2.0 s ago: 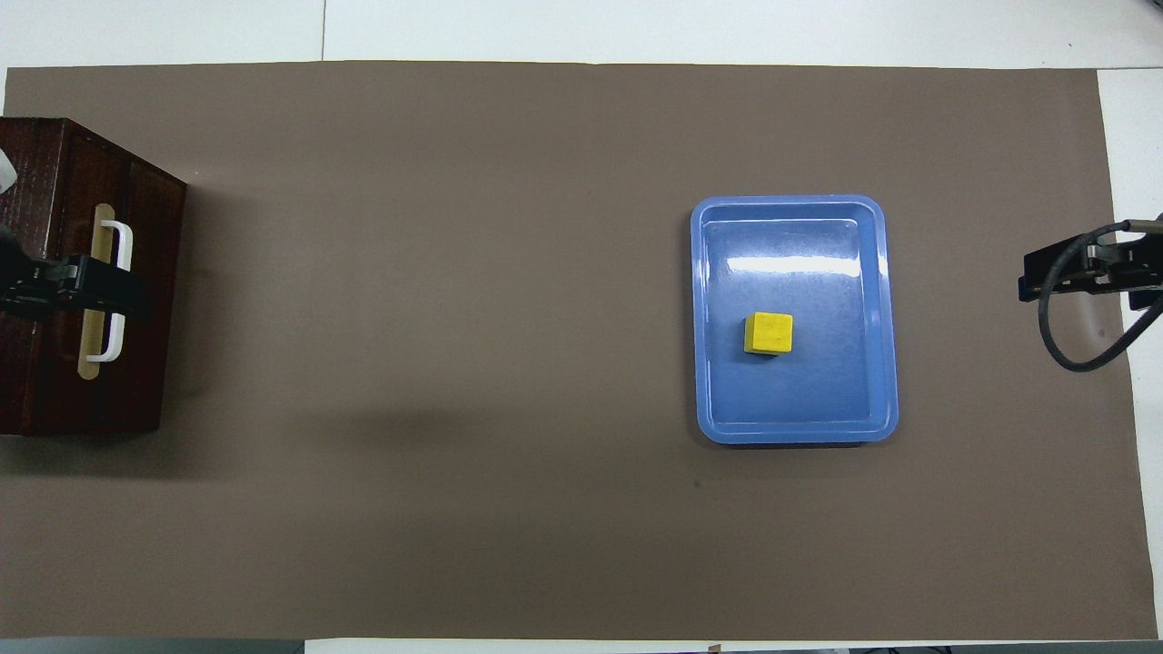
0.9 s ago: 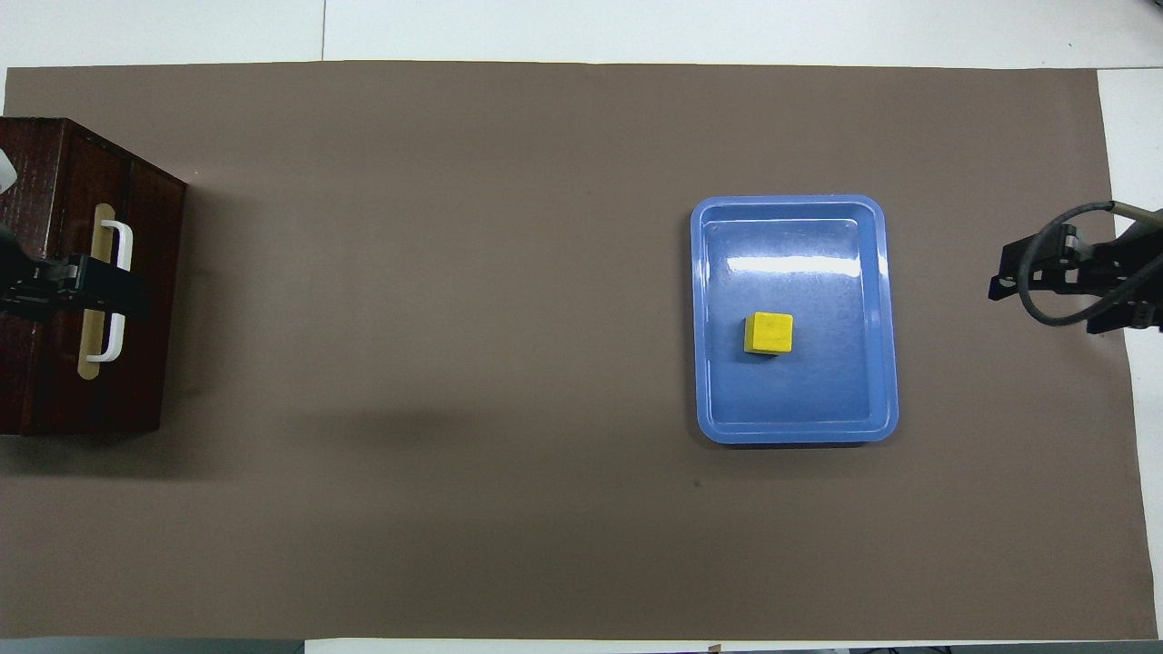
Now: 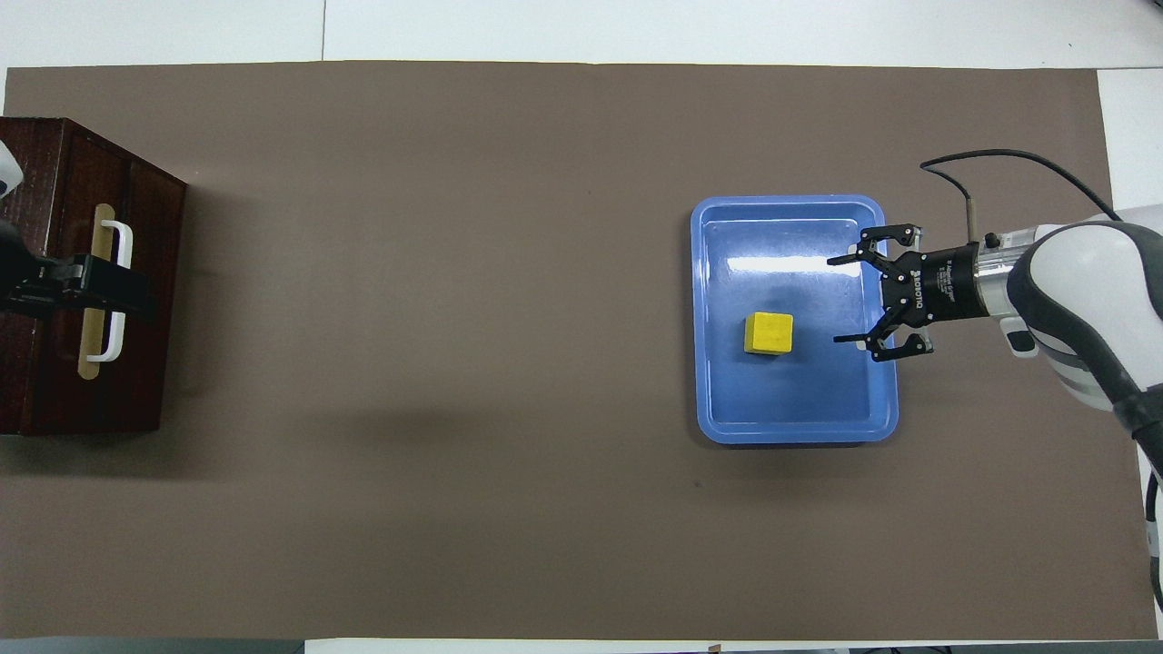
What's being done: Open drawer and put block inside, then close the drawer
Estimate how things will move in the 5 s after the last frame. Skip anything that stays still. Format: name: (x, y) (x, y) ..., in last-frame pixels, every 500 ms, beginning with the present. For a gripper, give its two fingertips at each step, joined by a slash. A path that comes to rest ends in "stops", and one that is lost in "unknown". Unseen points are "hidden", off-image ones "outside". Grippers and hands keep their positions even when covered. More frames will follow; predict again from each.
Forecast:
wooden drawer with white handle: (44, 285) (44, 285) (44, 285) (44, 285) (44, 285) (44, 285) (44, 285) (44, 285) (63, 285) (99, 285) (119, 285)
robot's left gripper: (145, 307)/(47, 307) (133, 290)/(31, 286) (178, 263)/(81, 249) (204, 269)/(114, 256) (197, 280)/(112, 270) (194, 280)/(110, 270) (191, 264)/(105, 255) (198, 269)/(116, 259) (228, 269)/(147, 255) (276, 271)/(200, 257) (303, 275)/(228, 260)
robot's right gripper: (835, 336)/(828, 266) (805, 344)/(798, 279) (797, 344)/(790, 280) (781, 350)/(773, 286) (782, 349)/(776, 285) (793, 354)/(792, 288) (785, 364)/(787, 299) (775, 363)/(778, 298) (777, 366)/(780, 301) (777, 366)/(780, 302) (759, 359)/(765, 294)

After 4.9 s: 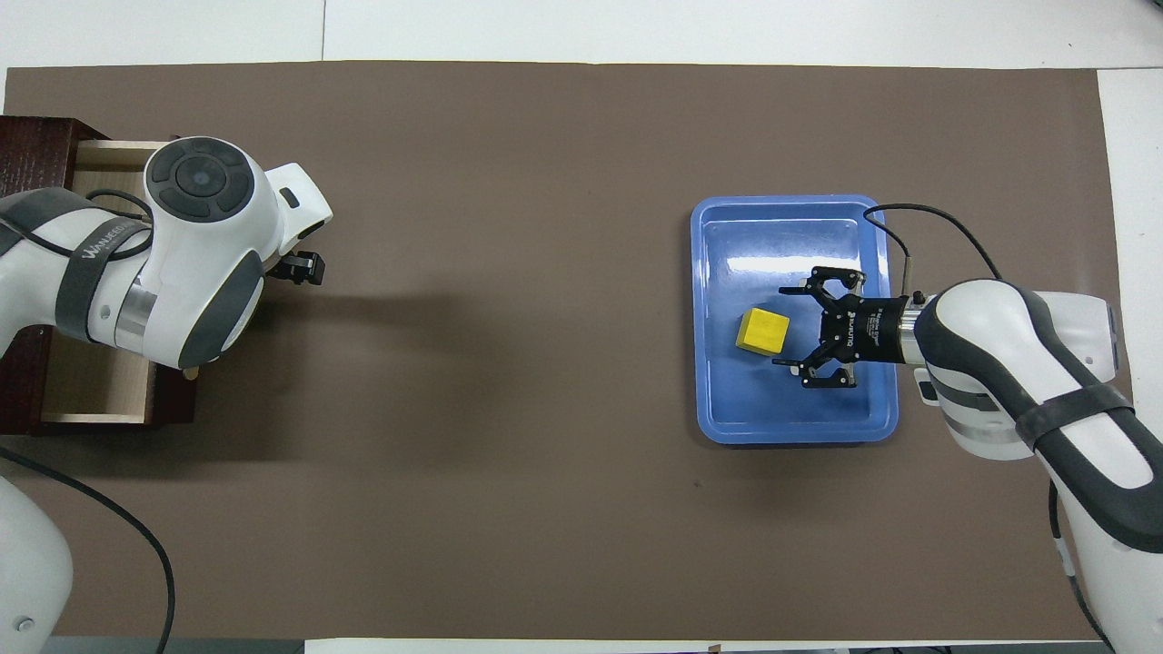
yellow block: (763, 331) (763, 331) (763, 331) (762, 329) (762, 326) (710, 322) (597, 314) (515, 321) (502, 327) (494, 320) (494, 320)
robot's left gripper: (299, 274)/(223, 259) (309, 275)/(234, 262) (315, 279)/(240, 266) (279, 271)/(193, 253) (301, 248)/(208, 262) (364, 207)/(317, 283) (385, 217)/(374, 301) (426, 231)/(430, 313) (459, 265)/(465, 344) (473, 278)/(479, 356) (474, 278)/(481, 354)
robot's right gripper: (766, 359)/(771, 294) (761, 359)/(766, 295) (766, 358)/(772, 294) (768, 359)/(774, 296) (763, 347)/(766, 308) (753, 317)/(758, 278) (645, 270)/(648, 221) (517, 352)/(517, 306) (509, 346)/(510, 302) (497, 334)/(499, 289) (497, 334)/(499, 289)

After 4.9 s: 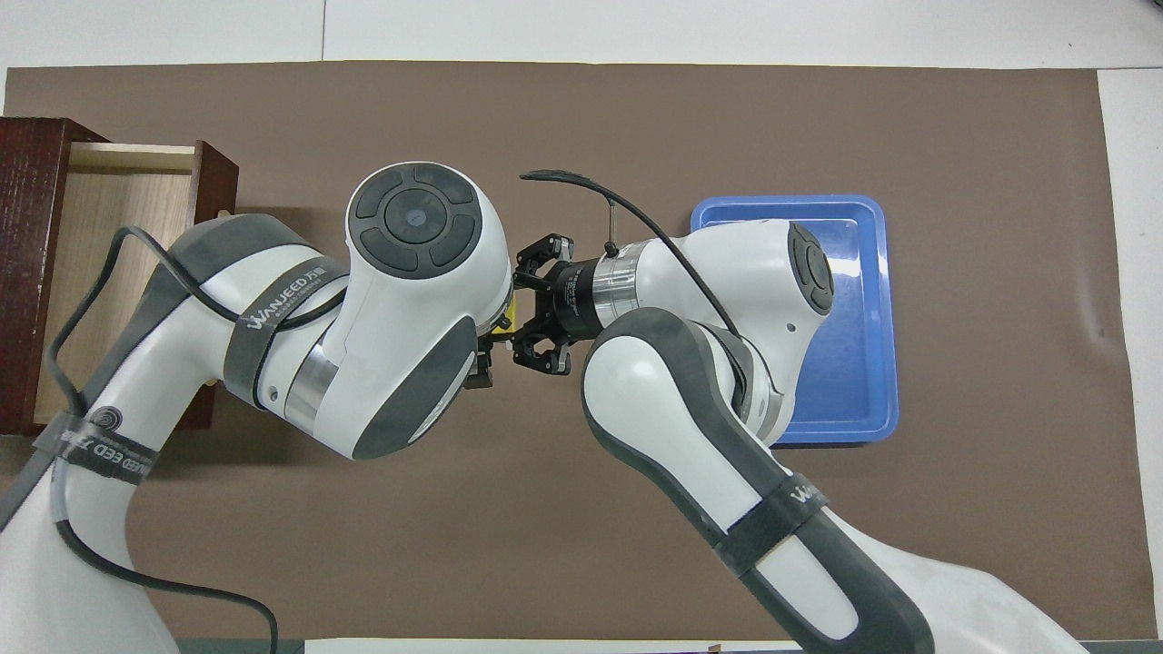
yellow block: (494, 320) (493, 318) (492, 318) (491, 318) (487, 315) (387, 286) (234, 265) (142, 253) (138, 255) (150, 265) (157, 276)
robot's left gripper: (474, 279)/(480, 354) (476, 288)/(479, 339) (475, 290)/(477, 335) (474, 289)/(476, 334) (472, 288)/(473, 334) (375, 261)/(373, 307) (185, 229)/(179, 280) (100, 226)/(91, 275) (107, 219)/(102, 264) (137, 240)/(131, 283) (145, 253)/(139, 296)
robot's right gripper: (497, 334)/(499, 289) (498, 335)/(499, 290) (498, 337)/(499, 292) (498, 338)/(499, 288) (515, 341)/(518, 263) (707, 290)/(697, 209) (848, 309)/(796, 241) (989, 309)/(907, 277) (1106, 290)/(1005, 292) (1132, 286)/(1031, 295) (1105, 307)/(1007, 312)

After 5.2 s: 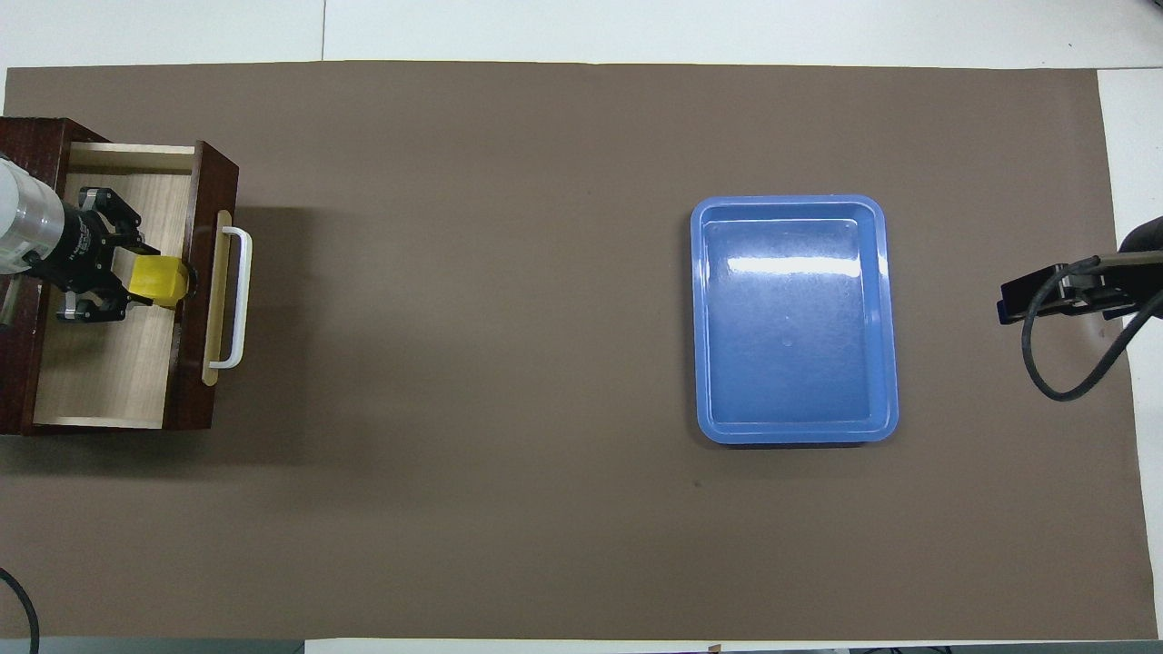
yellow block: (158, 280) (160, 282) hidden hidden (160, 282) hidden hidden hidden hidden hidden (49, 280)
wooden drawer with white handle: (133, 287) (133, 287) (133, 287) (133, 287) (121, 287) (76, 285) (47, 285) stops
robot's left gripper: (149, 253)/(139, 303) (150, 220)/(126, 299) (222, 229)/(197, 306) (225, 269)/(197, 340) (204, 271)/(180, 344) (127, 261)/(102, 334) (92, 261)/(65, 334) (111, 250)/(86, 324) (161, 243)/(118, 320) (178, 287)/(98, 342) (148, 339)/(52, 361)

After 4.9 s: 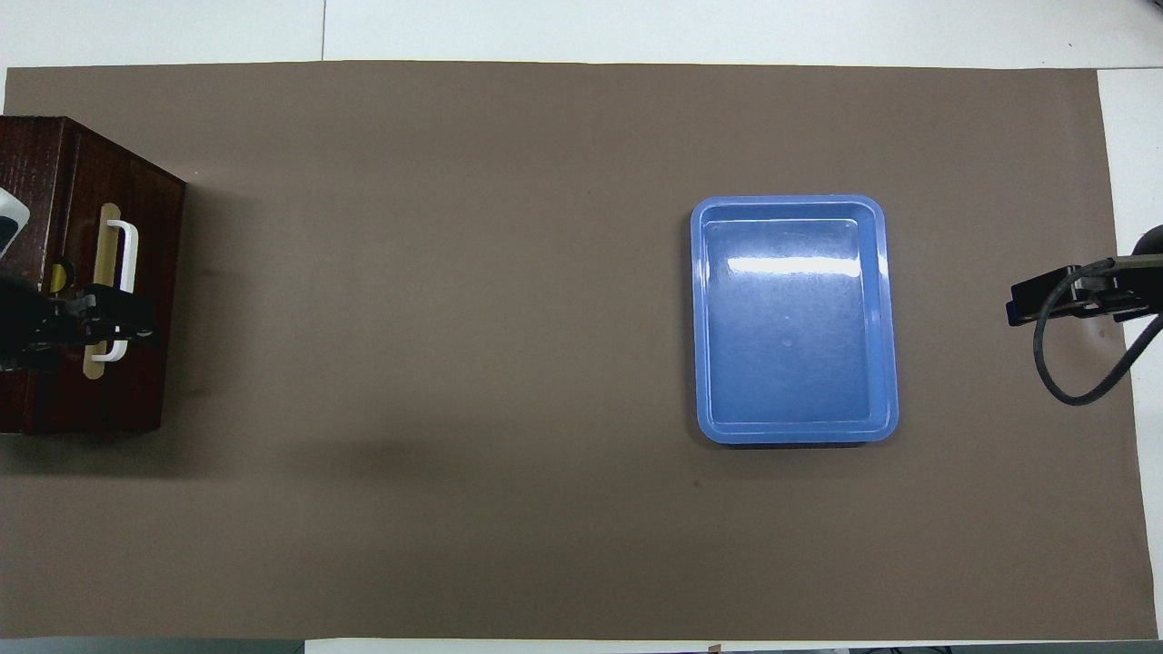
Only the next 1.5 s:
robot's left gripper: (149, 335)/(53, 360) (160, 329)/(67, 348) (153, 306)/(57, 320) (181, 309)/(87, 315)

